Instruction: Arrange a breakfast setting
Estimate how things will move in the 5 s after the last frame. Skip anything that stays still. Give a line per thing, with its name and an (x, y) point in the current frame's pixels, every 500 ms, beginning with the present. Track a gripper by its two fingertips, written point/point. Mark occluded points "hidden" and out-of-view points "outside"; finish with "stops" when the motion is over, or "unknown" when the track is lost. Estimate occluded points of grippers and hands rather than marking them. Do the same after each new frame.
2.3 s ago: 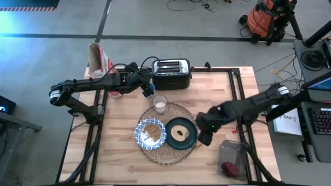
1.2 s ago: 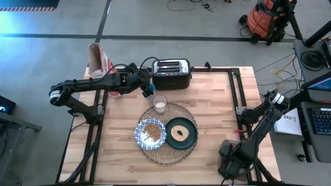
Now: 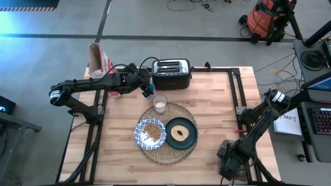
dark red apple: hidden hidden hidden hidden (225, 159) (205, 130) (193, 113) (188, 106) (185, 103) (183, 106) (179, 106)
robot's right gripper: (231, 176)/(235, 169) (227, 170)/(230, 165) (229, 171)/(230, 168) (234, 173)/(235, 171) (230, 166)/(231, 164) (205, 132)/(206, 129) (196, 114)/(197, 112) (189, 106)/(191, 105) (187, 103)/(189, 101) (183, 106)/(185, 104) (180, 107)/(181, 105)

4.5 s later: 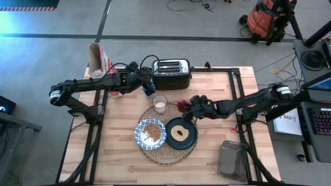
dark red apple: (183, 106) (179, 106) (179, 105) (180, 102) (181, 99) (177, 103) (174, 106) (174, 108) (173, 108) hidden (173, 108)
robot's right gripper: (183, 106)/(185, 104) (180, 107)/(181, 105) (181, 107)/(180, 105) (183, 101)/(181, 101) (184, 101)/(182, 101) (176, 106)/(174, 106) (176, 109)/(174, 110) (176, 111)/(173, 112) (176, 110)/(173, 110) (174, 105)/(170, 104) (182, 107)/(181, 103)

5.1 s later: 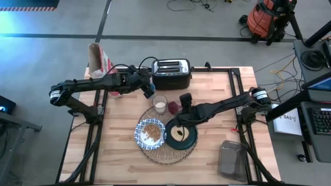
light blue cup: (149, 90) (149, 90) (149, 90) (149, 90) (149, 90) (149, 90) (149, 90) (149, 90) (149, 91) (149, 91) (144, 99)

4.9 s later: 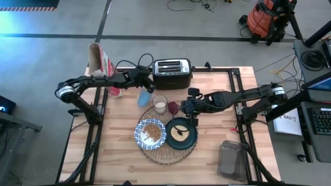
light blue cup: (144, 98) (140, 103) (139, 104) (139, 104) (139, 104) (138, 104) (135, 103) (132, 103) (133, 101) stops
iridescent metal spoon: hidden (144, 99) (143, 99) (144, 99) (144, 99) (143, 98) (142, 96) (141, 93) (146, 88) (146, 96) (146, 117)
robot's left gripper: (150, 81)/(152, 82) (154, 81)/(154, 81) (147, 88)/(147, 89) (145, 89)/(148, 92) (149, 92)/(151, 95) (148, 93)/(150, 95) (149, 94)/(149, 94) (151, 88)/(151, 88) (154, 78)/(154, 78) (159, 86)/(159, 86) (157, 106)/(157, 106)
robot's right gripper: (182, 110)/(183, 104) (183, 110)/(183, 104) (183, 110)/(183, 104) (183, 110)/(183, 104) (183, 110)/(184, 104) (183, 110)/(184, 104) (183, 110)/(184, 104) (184, 110)/(185, 104) (185, 110)/(185, 105) (180, 116)/(180, 110) (177, 121)/(177, 116)

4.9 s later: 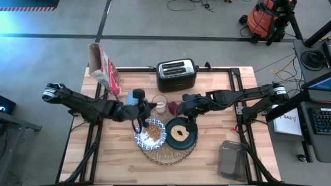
iridescent metal spoon: (145, 117) (150, 116) (154, 115) (161, 121) (168, 121) (170, 116) (170, 115) (170, 113) (170, 108) (168, 97) (165, 93)
robot's left gripper: (157, 102)/(157, 102) (156, 116)/(156, 116) (160, 117)/(160, 117) (167, 126)/(167, 126) (173, 127)/(173, 127) (176, 121)/(176, 121) (176, 121)/(176, 121) (173, 112)/(175, 116) (167, 107)/(169, 112) (167, 106)/(170, 111) (161, 95)/(166, 99)
robot's right gripper: (177, 119)/(177, 114) (174, 124)/(175, 120) (170, 115)/(171, 112) (169, 114)/(170, 112) (168, 116)/(168, 114) (168, 116)/(168, 115) (168, 116)/(168, 116) (168, 114)/(168, 114) (168, 111)/(168, 111) (167, 96)/(167, 95) (161, 90)/(161, 90)

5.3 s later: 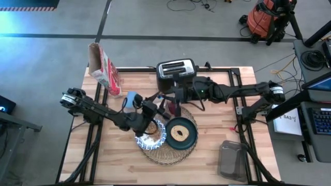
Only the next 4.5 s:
iridescent metal spoon: (162, 96) (162, 98) (162, 99) (160, 100) (157, 102) (141, 115) (154, 128) (149, 130) (133, 133) (127, 135)
robot's left gripper: (160, 92)/(165, 95) (163, 92)/(165, 93) (165, 93)/(165, 93) (164, 92)/(164, 92) (162, 95)/(162, 95) (147, 105)/(147, 105) (169, 116)/(169, 116) (163, 121)/(163, 121) (138, 122)/(138, 122) (133, 124)/(133, 124)
robot's right gripper: (160, 93)/(160, 93) (160, 93)/(160, 93) (160, 94)/(160, 94) (169, 94)/(169, 90) (180, 93)/(180, 86) (180, 94)/(181, 88) (179, 94)/(180, 88) (180, 96)/(181, 90) (182, 97)/(182, 92) (184, 100)/(184, 95)

